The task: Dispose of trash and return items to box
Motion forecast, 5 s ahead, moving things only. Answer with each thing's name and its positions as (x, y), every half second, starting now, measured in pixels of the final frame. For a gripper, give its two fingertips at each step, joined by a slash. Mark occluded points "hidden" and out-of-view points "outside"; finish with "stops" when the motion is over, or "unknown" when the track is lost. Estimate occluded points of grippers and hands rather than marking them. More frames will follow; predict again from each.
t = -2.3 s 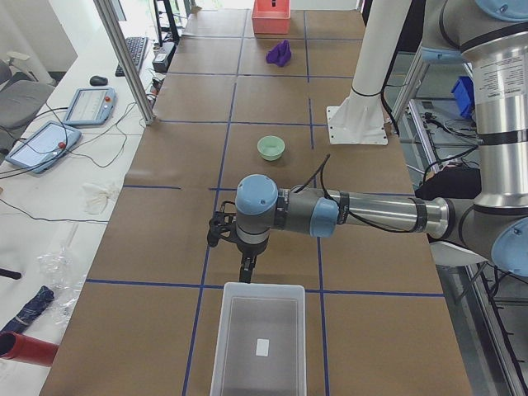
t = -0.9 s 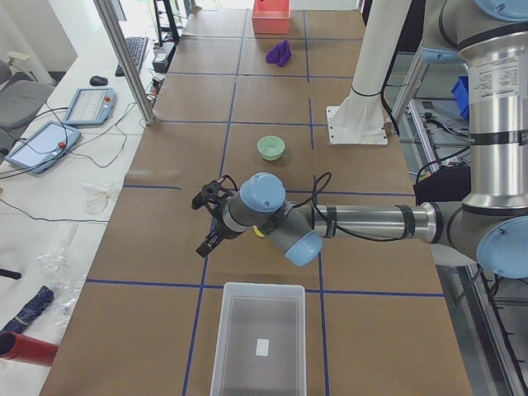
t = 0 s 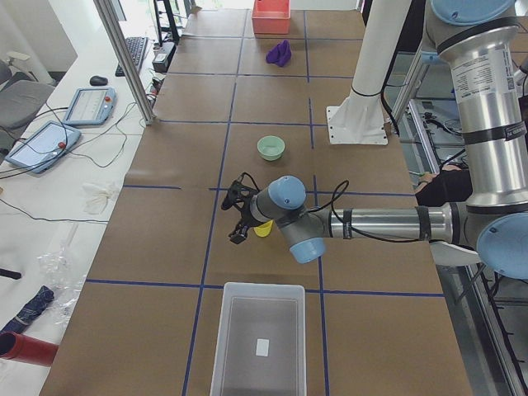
yellow cup: (263, 226) (263, 226) (262, 225) (260, 222) (258, 233) (256, 259) (257, 283) (263, 304) (271, 308) (279, 311) (284, 312)
left black gripper: (234, 242)/(233, 236) (247, 240)/(244, 235) (256, 238)/(253, 234) (260, 237)/(257, 232) (259, 248)/(257, 243) (251, 273)/(250, 268) (248, 299)/(248, 294) (257, 329)/(256, 324) (254, 320)/(254, 315) (251, 310)/(251, 305) (243, 295)/(244, 290)

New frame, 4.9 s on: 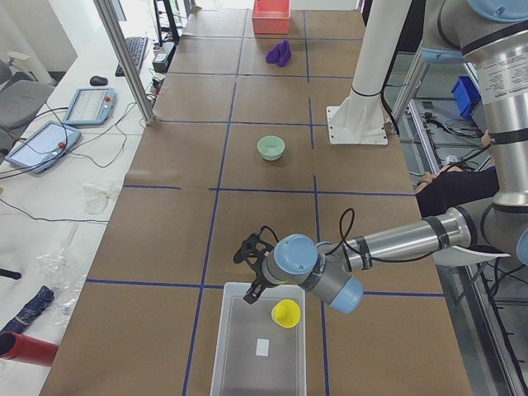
purple cloth: (279, 54) (279, 54) (279, 54) (279, 54) (278, 51) (274, 39) (269, 27) (268, 20) (270, 18) stops
left black gripper: (248, 302)/(249, 297) (226, 272)/(228, 267) (221, 266)/(223, 261) (218, 261)/(220, 256) (215, 257)/(218, 252) (215, 256)/(217, 251) (215, 255)/(217, 250) (215, 251)/(216, 246) (213, 243)/(215, 238) (212, 235)/(213, 230) (227, 214)/(227, 209)
right black gripper: outside (257, 17)/(260, 16) (265, 27)/(269, 26) (274, 38)/(278, 37) (280, 43)/(284, 43) (275, 26)/(279, 26) (271, 10)/(274, 10) (268, 2)/(271, 2) outside outside outside

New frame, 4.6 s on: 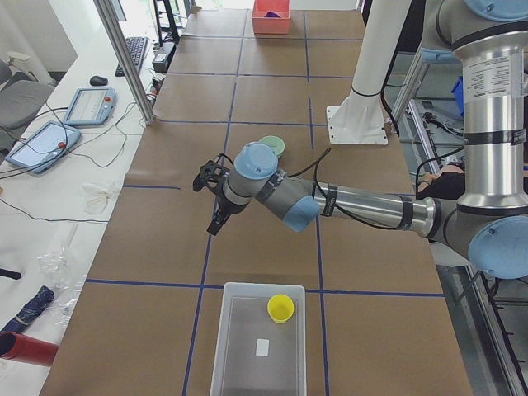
light green bowl: (271, 148) (271, 148) (271, 148) (271, 148) (271, 148) (270, 145) (265, 146) (250, 160) (242, 199) (245, 273) (253, 319)
left black gripper: (211, 233)/(213, 229) (232, 208)/(231, 204) (252, 183)/(250, 180) (272, 158)/(268, 156) (280, 158)/(276, 155) (283, 155)/(279, 152) (272, 156)/(269, 154) (248, 170)/(246, 167) (231, 211)/(229, 207) (222, 290)/(221, 285) (228, 339)/(227, 333)

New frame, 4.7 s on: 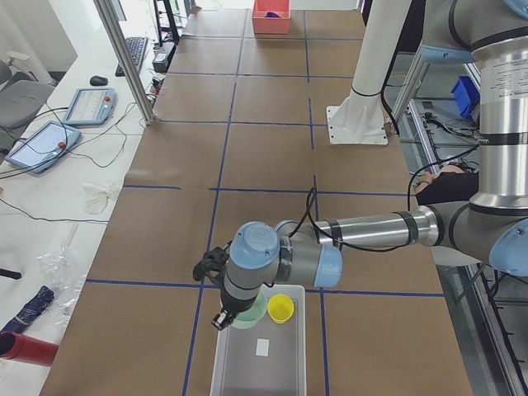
light green bowl: (246, 309) (260, 328) (273, 347) (272, 358) stops
left black gripper: (218, 328)/(217, 323) (237, 349)/(237, 343) (257, 369)/(257, 364) (254, 368)/(252, 363) (238, 322)/(238, 317) (249, 307)/(249, 302) (261, 304)/(262, 299) (262, 295)/(263, 289) (254, 289)/(256, 283) stops

